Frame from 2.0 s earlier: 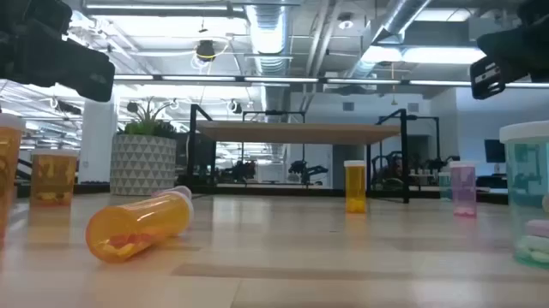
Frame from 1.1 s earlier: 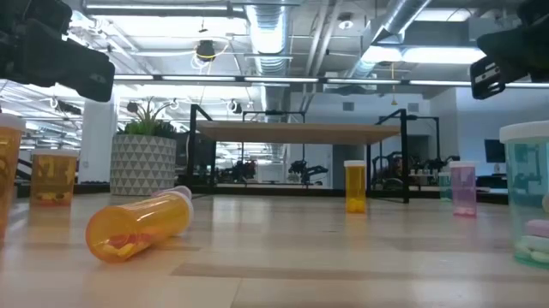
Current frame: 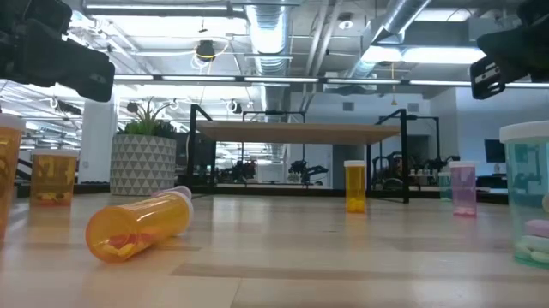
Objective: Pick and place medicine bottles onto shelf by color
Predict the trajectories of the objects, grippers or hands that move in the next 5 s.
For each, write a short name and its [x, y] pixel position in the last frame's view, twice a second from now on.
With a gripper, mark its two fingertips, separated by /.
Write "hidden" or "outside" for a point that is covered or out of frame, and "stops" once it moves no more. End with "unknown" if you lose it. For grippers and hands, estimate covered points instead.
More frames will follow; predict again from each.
robot's left gripper: [104, 60]/[104, 60] [104, 60]/[104, 60] [104, 60]/[104, 60] [106, 54]/[106, 54] [112, 25]/[112, 25] [140, 34]/[139, 34] [142, 57]/[133, 45] [97, 106]/[83, 95] [73, 142]/[49, 133] [72, 144]/[46, 136] [68, 144]/[42, 135]

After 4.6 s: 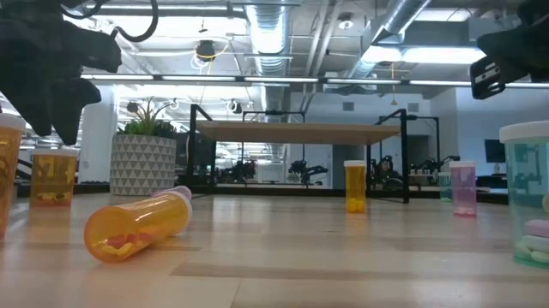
wide amber pill bottle: [53, 177] [54, 180] [54, 183] [55, 187] [64, 188] [72, 190] [83, 179] [141, 118] [220, 38] [243, 86] [247, 97]
robot's left gripper: [71, 144]/[45, 135] [68, 144]/[42, 135] [66, 148]/[39, 139] [58, 164]/[30, 160] [97, 150]/[80, 133] [80, 196]/[68, 191] [81, 199]/[74, 197] [157, 123]/[156, 116] [225, 42]/[234, 36] [240, 90]/[251, 86] [251, 103]/[262, 101]

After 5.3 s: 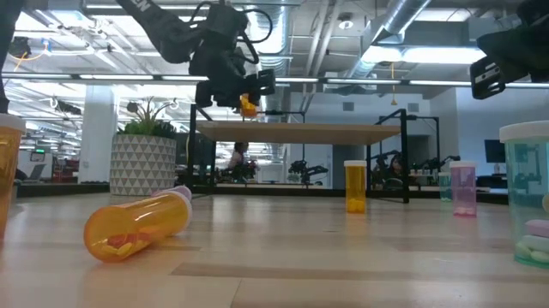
wide amber pill bottle: [249, 103] [244, 101] [240, 99] [243, 93] [246, 95] [246, 102] [246, 109] [247, 109] [248, 109] stops
robot's left gripper: [245, 105]/[257, 104] [241, 102]/[253, 100] [235, 100]/[247, 97] [239, 88]/[252, 86] [243, 109]/[256, 107] [241, 113]/[253, 113] [237, 114]/[255, 114] [240, 114]/[258, 114] [241, 114]/[259, 114] stops

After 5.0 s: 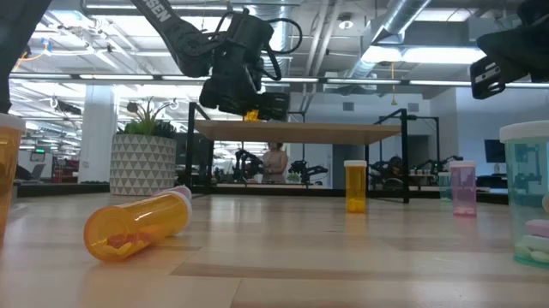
robot's left gripper: [245, 113]/[263, 117] [245, 105]/[261, 113] [242, 109]/[258, 117] [235, 106]/[255, 116] [233, 82]/[254, 89] [251, 86]/[254, 84] [210, 124]/[209, 126] [208, 132]/[208, 132] [205, 134]/[205, 134] [208, 132]/[208, 133] [226, 109]/[226, 109]

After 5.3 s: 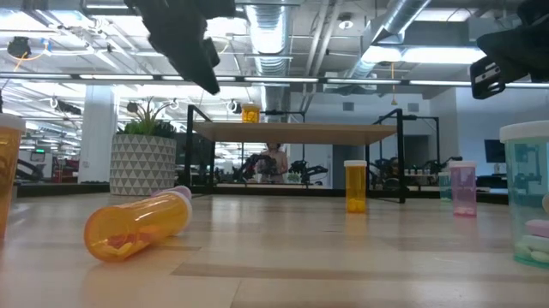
large amber pill bottle: [2, 178] [2, 178] [2, 178] [2, 178] [2, 178] [49, 183] [128, 194] [140, 194] stops
robot's left gripper: [215, 91]/[214, 90] [133, 42]/[110, 15] [95, 38]/outside [55, 98]/outside [47, 121]/outside [55, 142]/outside [115, 135]/[36, 132] [191, 79]/[155, 65] outside outside outside
robot's right gripper: [484, 44]/[479, 47] [484, 44]/[479, 47] [484, 44]/[479, 47] [484, 44]/[479, 47] [484, 44]/[479, 47] [484, 44]/[479, 47] [484, 44]/[479, 47] [484, 44]/[479, 47] [483, 36]/[479, 39] [455, 11]/[453, 14] [444, 74]/[445, 75]

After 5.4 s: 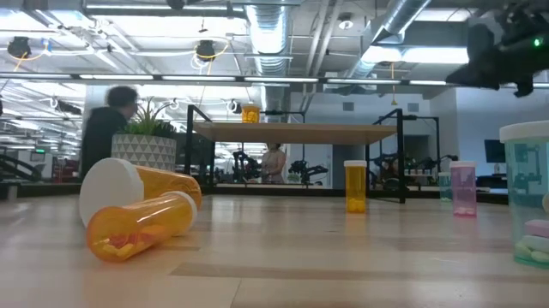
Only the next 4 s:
small teal pill bottle: [446, 187] [446, 187] [446, 187] [446, 187] [446, 187] [446, 187] [425, 158] [398, 122] [372, 86]
robot's left gripper: outside outside outside [241, 1]/outside [241, 1]/outside [241, 3]/outside [241, 3]/outside [241, 6]/outside [241, 11]/outside
robot's right gripper: [445, 76]/[446, 78] [435, 105]/[437, 106] [451, 138]/[453, 139] [445, 156]/[455, 157] [434, 172]/[456, 174] [436, 186]/[453, 186] [433, 182]/[443, 183] [419, 133]/[429, 135] [370, 79]/[377, 82]

